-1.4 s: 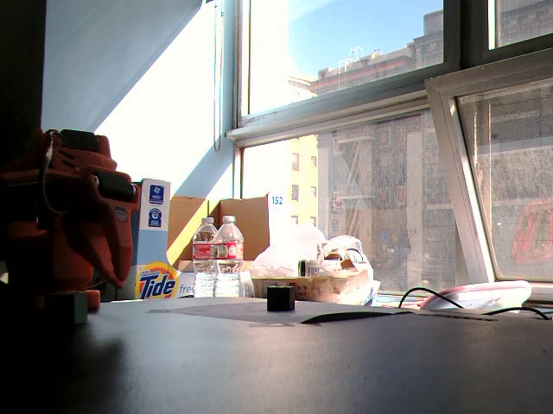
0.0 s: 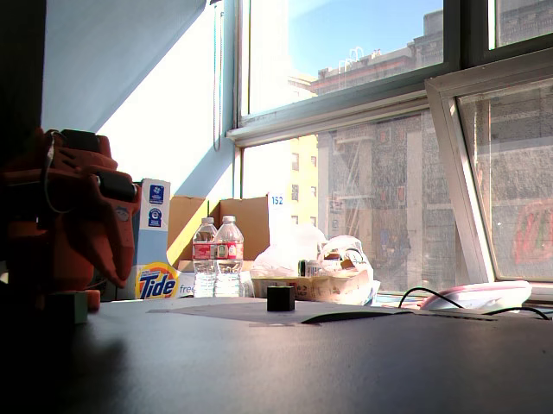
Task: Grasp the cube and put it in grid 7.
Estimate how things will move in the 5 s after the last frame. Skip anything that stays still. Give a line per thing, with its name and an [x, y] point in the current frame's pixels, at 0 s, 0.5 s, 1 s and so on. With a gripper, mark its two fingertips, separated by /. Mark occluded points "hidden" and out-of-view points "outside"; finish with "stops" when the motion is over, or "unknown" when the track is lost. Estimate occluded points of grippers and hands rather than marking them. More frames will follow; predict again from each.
green cube: [66, 308] [66, 308] [66, 308] [66, 308] [66, 308] [66, 308] [66, 308] [97, 272] [283, 169] [302, 217] [297, 260]
orange robot gripper: [118, 286]/[123, 286] [116, 289]/[121, 289] [104, 279]/[108, 278] [78, 252]/[81, 249] [53, 276]/[57, 272] [43, 289]/[93, 279] [41, 307]/[110, 296] [79, 279]/[123, 271] [273, 177]/[290, 160] [300, 221]/[309, 213] [293, 265]/[304, 257]

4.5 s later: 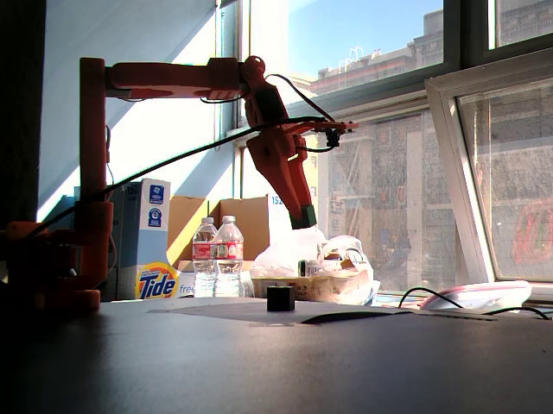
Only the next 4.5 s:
green cube: [302, 217] [297, 260] [289, 289] [281, 292] [275, 295] stops
orange robot gripper: [300, 221]/[309, 213] [293, 265]/[304, 257] [284, 288]/[298, 281] [285, 263]/[305, 256] [269, 234]/[290, 226] [182, 184]/[192, 177] [98, 207]/[103, 201] [88, 301]/[93, 298] [90, 303]/[95, 300] [84, 301]/[90, 298]

